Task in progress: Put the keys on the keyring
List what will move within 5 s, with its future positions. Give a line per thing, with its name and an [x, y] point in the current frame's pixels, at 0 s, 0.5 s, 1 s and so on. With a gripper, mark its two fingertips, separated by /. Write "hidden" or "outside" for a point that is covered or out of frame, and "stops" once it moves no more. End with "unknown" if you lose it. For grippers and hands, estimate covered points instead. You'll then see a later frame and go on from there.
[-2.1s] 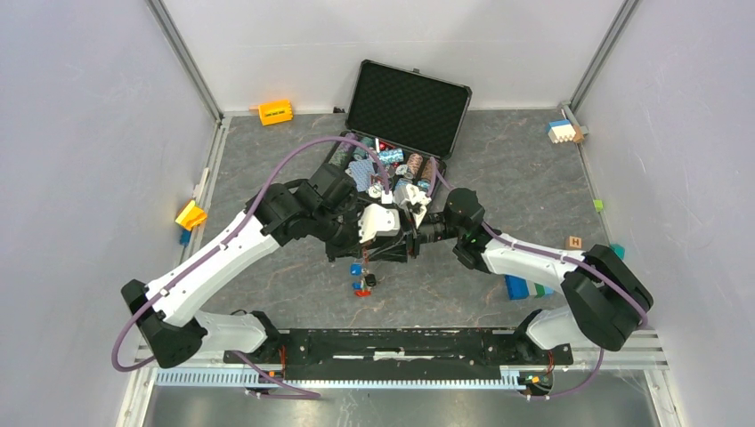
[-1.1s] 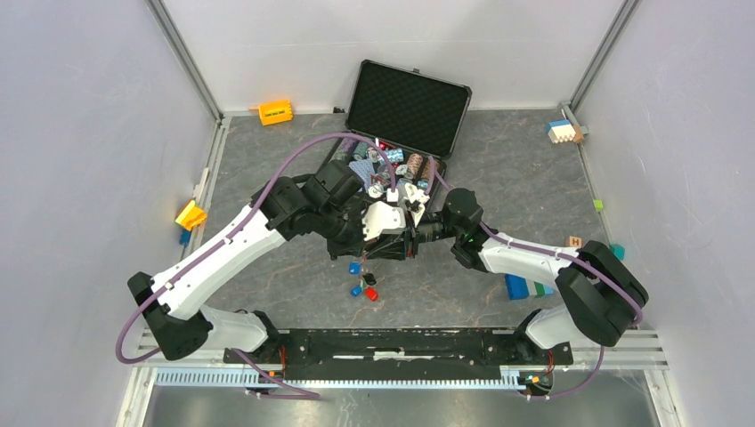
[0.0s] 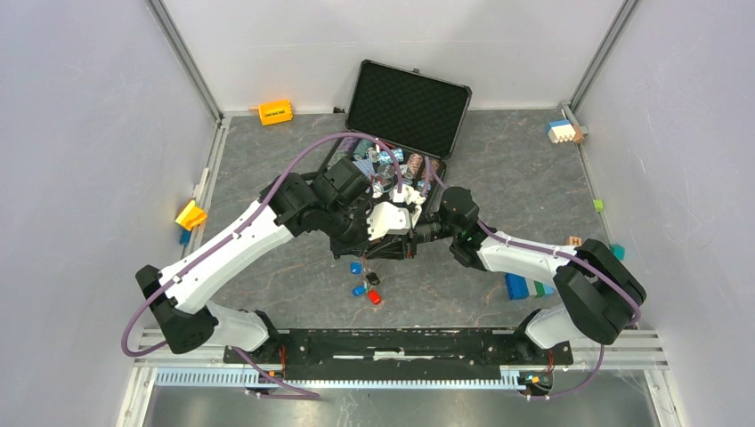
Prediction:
keyring with coloured keys: [367, 277] [367, 278] [367, 278] [369, 278] [371, 274] [376, 260] [379, 259] stops
robot's left gripper: [362, 254]/[362, 254] [362, 254]/[362, 254] [363, 255]/[363, 255] [363, 256]/[363, 256] [367, 249]/[368, 259] [353, 234]/[356, 251] [370, 238]/[371, 252] [374, 249]/[374, 250] [376, 251]/[376, 251] [380, 249]/[379, 252] [371, 233]/[371, 252]
robot's right gripper: [365, 254]/[365, 251] [366, 254]/[365, 253] [367, 256]/[366, 253] [367, 255]/[367, 255] [371, 247]/[371, 247] [376, 241]/[376, 241] [379, 242]/[379, 242] stops

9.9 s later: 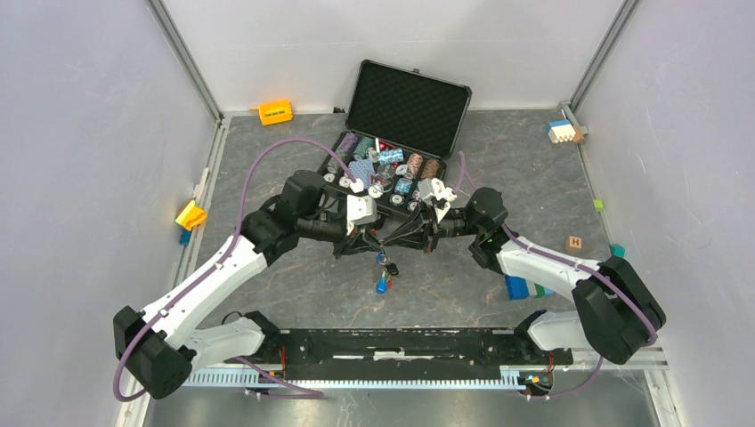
keyring with coloured keys: [383, 265] [383, 264] [381, 264] [371, 265] [367, 268] [362, 269] [368, 270] stops
robot's left gripper: [381, 245]/[381, 248] [381, 246]/[381, 246] [379, 247]/[379, 247] [365, 244]/[365, 244] [360, 244]/[360, 244] [358, 247]/[358, 247] [368, 248]/[368, 248] stops
robot's right gripper: [383, 240]/[383, 240] [383, 240]/[383, 240] [384, 241]/[383, 238] [385, 246]/[383, 230] [384, 245]/[383, 227] [389, 239]/[389, 217] [385, 245]/[383, 228] [378, 250]/[376, 239] stops

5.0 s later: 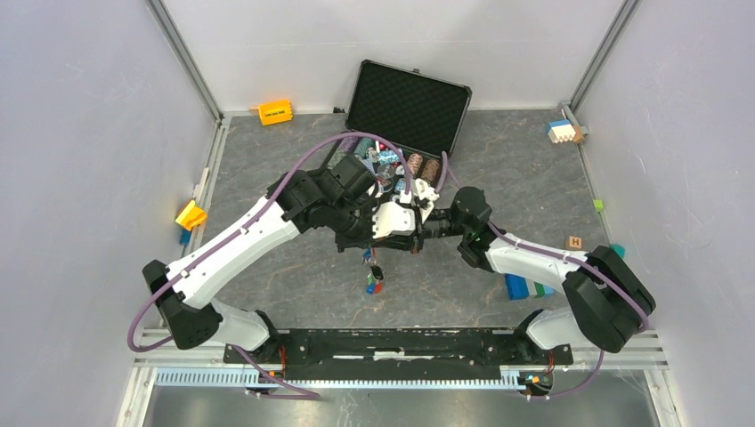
keyring with coloured keys: [373, 270] [374, 270] [379, 266] [385, 262] [391, 259] stops
robot's left gripper: [368, 247]/[368, 247] [368, 242]/[368, 246] [361, 229]/[363, 249] [378, 235]/[379, 250] [385, 241]/[384, 252] [385, 240]/[384, 246] [385, 246]/[385, 246] [389, 247]/[389, 247] [390, 241]/[390, 250] [377, 225]/[378, 246] [388, 237]/[386, 251]
robot's right gripper: [371, 241]/[371, 241] [372, 238]/[372, 238] [377, 229]/[377, 229] [384, 233]/[384, 233] [389, 238]/[389, 238] stops

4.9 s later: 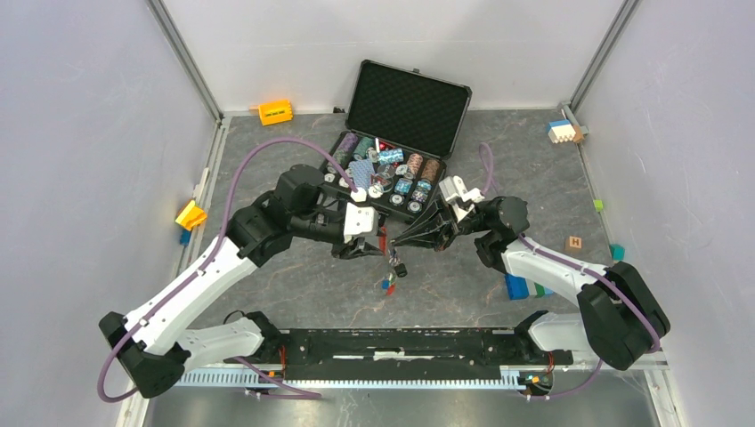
keyring with coloured keys: [390, 263] [396, 260] [395, 260] [395, 261] [399, 258] [400, 255] [399, 253] [397, 253] [381, 261] [374, 263] [372, 267]
robot's left gripper: [386, 236]/[384, 252] [391, 241]/[390, 251] [392, 244]/[391, 250] [394, 244]/[394, 248] [395, 244]/[395, 245] [394, 242]/[394, 242] [395, 238]/[395, 240] [394, 238]/[394, 238] [381, 243]/[381, 243] [368, 245]/[368, 245] [366, 247]/[366, 247]
robot's right gripper: [392, 240]/[392, 240] [392, 239]/[392, 239] [393, 237]/[393, 237] [393, 237]/[393, 237] [394, 237]/[394, 237] [393, 234]/[393, 234] [394, 230]/[394, 230] [394, 230]/[394, 230] [395, 239]/[392, 221] stops

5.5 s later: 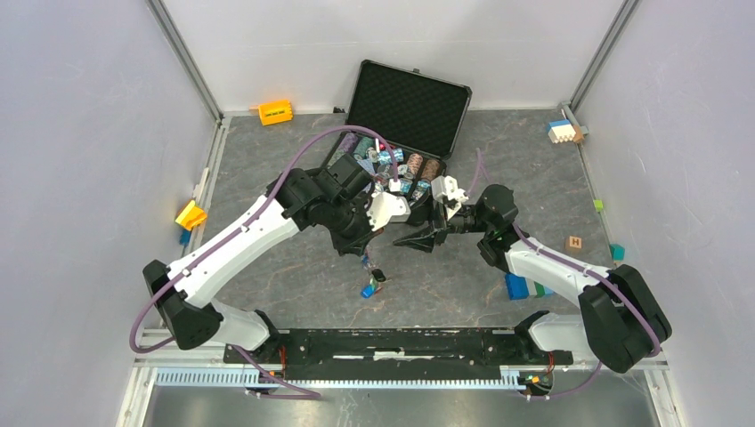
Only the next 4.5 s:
keyring with coloured keys: [372, 271] [369, 272] [372, 273] [378, 274] [380, 273] [382, 272] [381, 272] [381, 272] [384, 268] [388, 263]
robot's left gripper: [362, 253]/[362, 253] [361, 253]/[361, 253] [364, 251]/[364, 251] [371, 255]/[371, 255] [375, 253]/[375, 253] [376, 252]/[376, 252] [376, 253]/[376, 253] [376, 253]/[376, 253] [378, 249]/[378, 250] [372, 242]/[374, 255]
robot's right gripper: [393, 240]/[392, 220] [393, 240]/[392, 220] [390, 242]/[388, 225] [385, 248]/[381, 232] [381, 248]/[378, 239] [380, 246]/[379, 242] [379, 246]/[378, 244] [379, 246]/[379, 246] [381, 242]/[381, 242] [388, 233]/[388, 233]

